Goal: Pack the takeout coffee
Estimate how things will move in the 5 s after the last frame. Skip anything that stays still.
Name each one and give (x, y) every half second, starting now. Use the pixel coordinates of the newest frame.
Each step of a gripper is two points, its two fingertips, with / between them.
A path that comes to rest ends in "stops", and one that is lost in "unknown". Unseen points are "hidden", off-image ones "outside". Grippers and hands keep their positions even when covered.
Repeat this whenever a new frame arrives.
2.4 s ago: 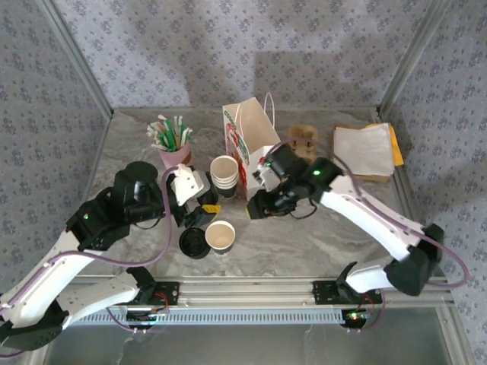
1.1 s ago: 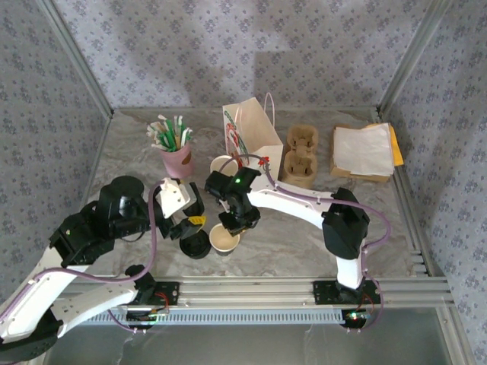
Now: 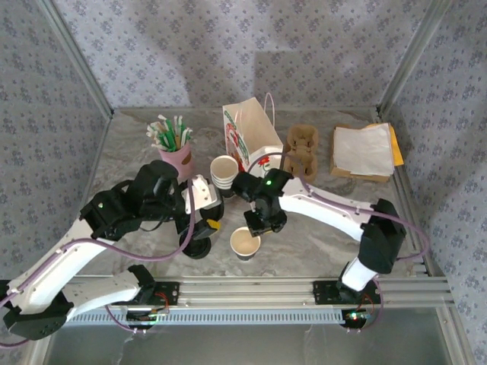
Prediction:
black cup lid: (195, 242) (213, 240) (236, 239) (241, 239) (243, 239) stops
robot's left gripper: (209, 196)/(217, 222) (225, 218)/(227, 245) (231, 227)/(230, 253) (237, 225)/(235, 251) (238, 224)/(235, 251) (240, 225)/(236, 251) (242, 225)/(237, 252) (242, 225)/(237, 252) (242, 222)/(236, 251) (213, 175)/(225, 208) (172, 187)/(201, 192)
robot's right gripper: (258, 233)/(266, 230) (302, 195)/(312, 198) (309, 196)/(319, 199) (310, 197)/(319, 200) (311, 197)/(320, 200) (311, 196)/(321, 199) (312, 197)/(321, 200) (311, 197)/(321, 200) (308, 197)/(323, 201) (293, 194)/(308, 194) (256, 225)/(274, 213)

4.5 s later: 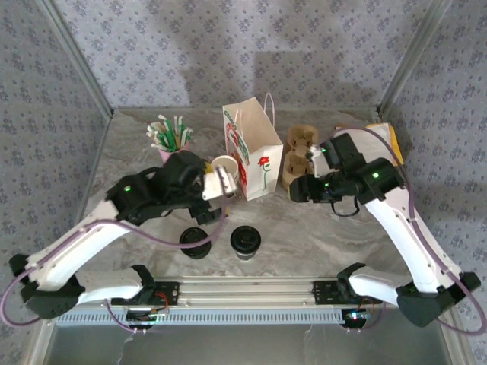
robot's left gripper: (212, 174)/(224, 207) (171, 188)/(200, 192) (162, 192)/(191, 189) (165, 190)/(193, 186) (163, 188)/(192, 184) (162, 187)/(191, 184) (161, 187)/(190, 183) (158, 188)/(187, 183) (157, 188)/(186, 183) (157, 187)/(186, 181) (155, 183)/(184, 177)
robot's right gripper: (292, 194)/(308, 194) (255, 225)/(273, 213) (244, 230)/(254, 221) (243, 237)/(252, 225) (243, 242)/(250, 229) (243, 243)/(250, 231) (243, 244)/(250, 232) (243, 244)/(249, 232) (244, 243)/(251, 230) (241, 230)/(253, 217) (253, 219)/(278, 220)

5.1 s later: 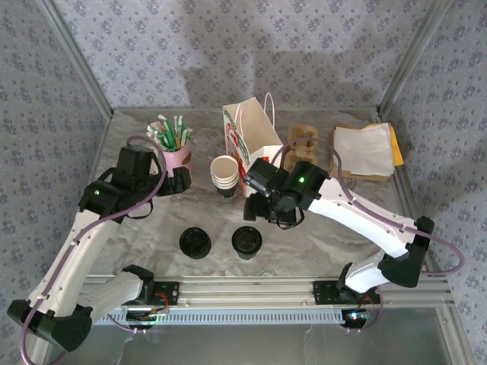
paper coffee cup: (247, 243) (247, 243) (247, 243) (247, 243) (247, 243) (249, 242) (255, 240) (277, 229) (303, 213) (327, 201) (336, 198)
black cup lid: (247, 240) (247, 240) (247, 240) (247, 240) (247, 240) (249, 239) (255, 236) (278, 224) (305, 208) (330, 196) (339, 191)
robot's left gripper: (154, 182)/(184, 176) (154, 189)/(183, 185) (154, 190)/(183, 187) (154, 190)/(183, 187) (154, 190)/(183, 187) (153, 190)/(183, 187) (153, 190)/(183, 187) (153, 191)/(182, 188) (151, 192)/(181, 189) (154, 190)/(183, 187) (156, 188)/(186, 185)
robot's right gripper: (252, 217)/(277, 221) (241, 224)/(266, 232) (236, 233)/(263, 242) (235, 237)/(261, 245) (236, 239)/(258, 245) (236, 240)/(258, 246) (241, 237)/(263, 242) (266, 224)/(286, 232) (297, 205)/(316, 216) (319, 193)/(336, 206) (332, 185)/(349, 200)

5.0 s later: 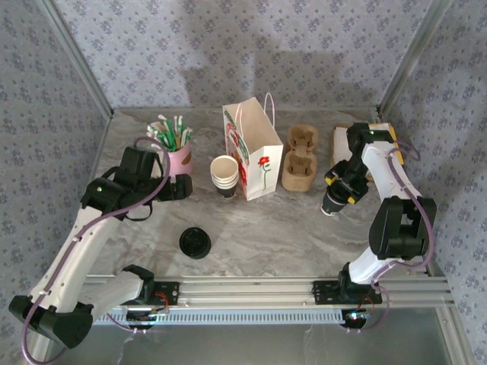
white paper bag with rose print: (252, 149) (252, 149) (252, 149) (252, 149) (252, 149) (252, 151) (253, 155) (254, 158) (258, 173) (262, 191) (262, 194)
robot's left gripper: (156, 188)/(186, 185) (159, 187)/(188, 184) (159, 186)/(189, 183) (160, 178)/(188, 175) (172, 177)/(196, 169) (175, 176)/(199, 167) (176, 175)/(201, 166) (176, 175)/(201, 166) (177, 172)/(202, 164) (179, 173)/(204, 165) (175, 173)/(201, 166)
robot's right gripper: (332, 185)/(349, 200) (333, 185)/(350, 199) (329, 182)/(350, 197) (316, 150)/(341, 157) (272, 144)/(291, 142) (271, 136)/(284, 134) (273, 138)/(278, 138) (277, 143)/(278, 143) (288, 170)/(289, 170) (283, 197)/(285, 197) (276, 193)/(292, 195)

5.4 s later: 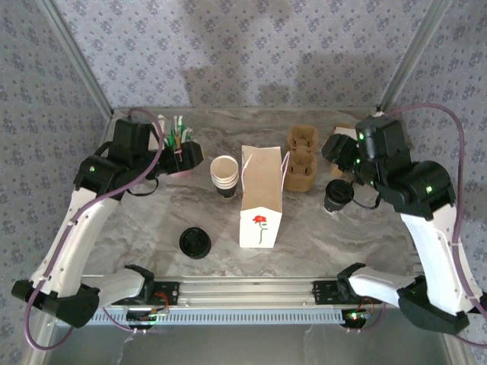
robot's left gripper: (171, 161)/(198, 154) (176, 162)/(202, 153) (176, 163)/(203, 155) (178, 163)/(205, 155) (180, 162)/(206, 154) (181, 163)/(207, 155) (182, 163)/(208, 156) (182, 164)/(209, 156) (183, 162)/(209, 155) (185, 159)/(212, 153) (196, 156)/(223, 151)
robot's right gripper: (328, 145)/(345, 155) (319, 132)/(327, 149) (311, 145)/(315, 163) (301, 146)/(302, 163) (302, 144)/(301, 160) (301, 147)/(300, 158) (301, 147)/(301, 157) (303, 142)/(303, 153) (303, 136)/(305, 151) (325, 115)/(332, 128) (312, 125)/(320, 135)

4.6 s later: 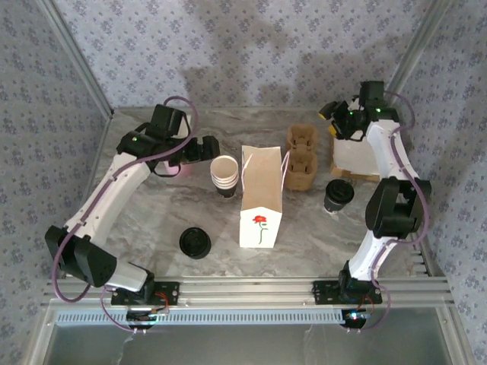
brown pulp cup carrier: (302, 151) (302, 151) (302, 151) (302, 151) (302, 151) (301, 151) (299, 150) (299, 149) (300, 146) (306, 123) (302, 112)
robot's left gripper: (188, 157)/(214, 151) (197, 156)/(224, 152) (201, 153)/(228, 149) (203, 153)/(230, 149) (204, 153)/(231, 149) (206, 155)/(233, 152) (206, 156)/(233, 153) (208, 156)/(235, 153) (208, 152)/(235, 149) (199, 134)/(228, 132) (228, 121)/(249, 160)
robot's right gripper: (321, 115)/(329, 128) (312, 126)/(320, 136) (311, 127)/(319, 138) (311, 128)/(318, 138) (311, 129)/(318, 139) (312, 132)/(318, 139) (313, 134)/(315, 137) (310, 135)/(312, 138) (311, 132)/(312, 132) (319, 105)/(319, 105) (324, 89)/(324, 89)

